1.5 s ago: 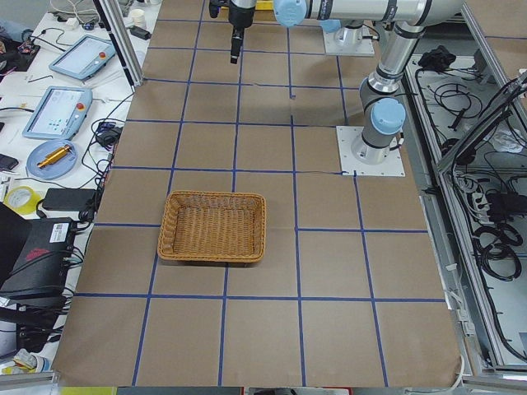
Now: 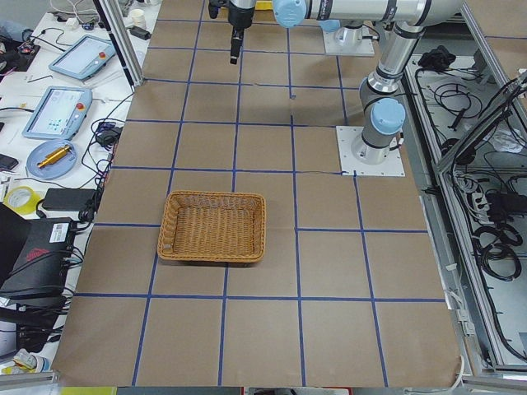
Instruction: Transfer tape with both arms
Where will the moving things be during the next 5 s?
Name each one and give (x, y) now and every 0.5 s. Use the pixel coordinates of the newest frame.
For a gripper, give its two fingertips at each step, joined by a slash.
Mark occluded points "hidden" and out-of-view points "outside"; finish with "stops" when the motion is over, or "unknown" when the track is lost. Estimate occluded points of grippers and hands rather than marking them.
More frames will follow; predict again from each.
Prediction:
yellow tape roll: hidden hidden hidden hidden (237, 67) (239, 78) stops
robot's left gripper: (233, 64)/(236, 48) (233, 64)/(235, 48) (233, 64)/(235, 48) (233, 64)/(235, 47) (233, 64)/(236, 47) (234, 64)/(236, 47) (235, 63)/(237, 47) (234, 67)/(236, 51) (238, 70)/(239, 54) (240, 79)/(241, 64) (237, 88)/(239, 74)
robot's right gripper: outside outside (241, 5)/(242, 4) (234, 47)/(236, 45) (233, 75)/(235, 72) (236, 85)/(238, 82) (230, 78)/(236, 69) (227, 28)/(233, 17) outside outside outside

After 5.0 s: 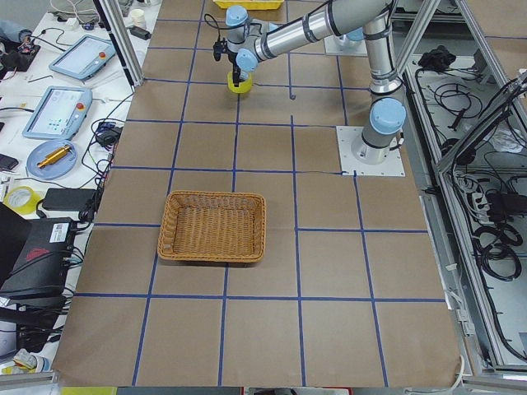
yellow tape roll: (240, 81) (238, 80) (233, 79) (228, 89) (223, 135) (217, 180) (212, 218) (212, 222) stops
robot's left gripper: (237, 88)/(239, 73) (239, 91)/(240, 82) (236, 86)/(236, 83) (215, 100)/(215, 96) (201, 152)/(203, 147) (203, 209)/(205, 203) (206, 233)/(208, 228) (201, 229)/(206, 216) (201, 146)/(207, 125) (232, 70)/(232, 53) (248, 56)/(251, 41)

